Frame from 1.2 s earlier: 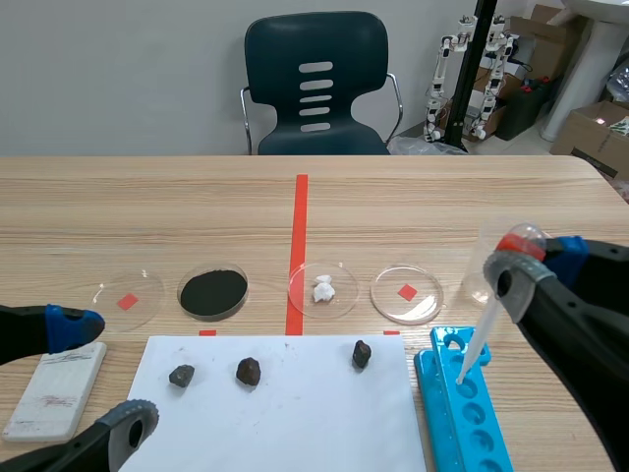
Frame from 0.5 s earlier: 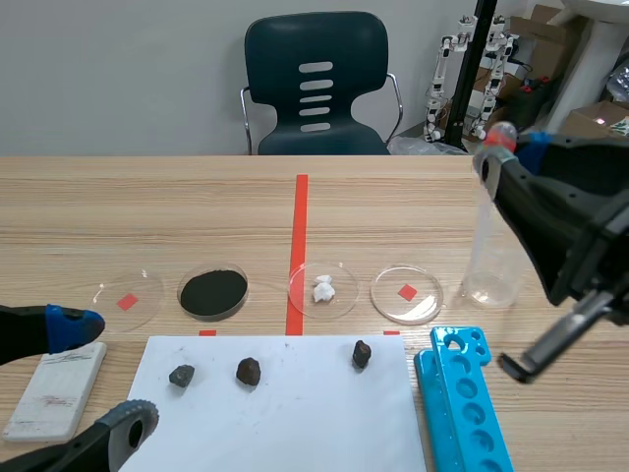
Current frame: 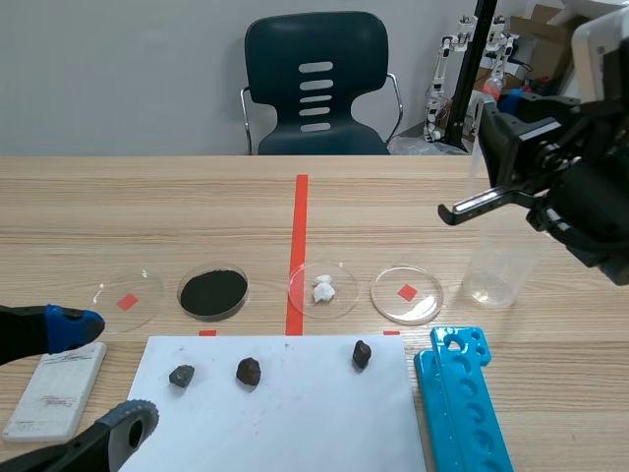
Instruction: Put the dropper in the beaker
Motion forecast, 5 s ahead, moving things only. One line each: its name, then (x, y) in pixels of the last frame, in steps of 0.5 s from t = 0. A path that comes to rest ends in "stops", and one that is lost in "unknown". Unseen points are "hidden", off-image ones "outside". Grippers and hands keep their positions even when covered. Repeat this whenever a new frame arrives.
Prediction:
clear plastic dropper with red band: (482, 137) (497, 148) (525, 156) (514, 190) (496, 234) (494, 240) (502, 249) (526, 262) stops
robot's right gripper: (483, 107) (502, 115) (532, 122) (519, 158) (502, 198) (500, 203) (505, 206) (512, 223) stops

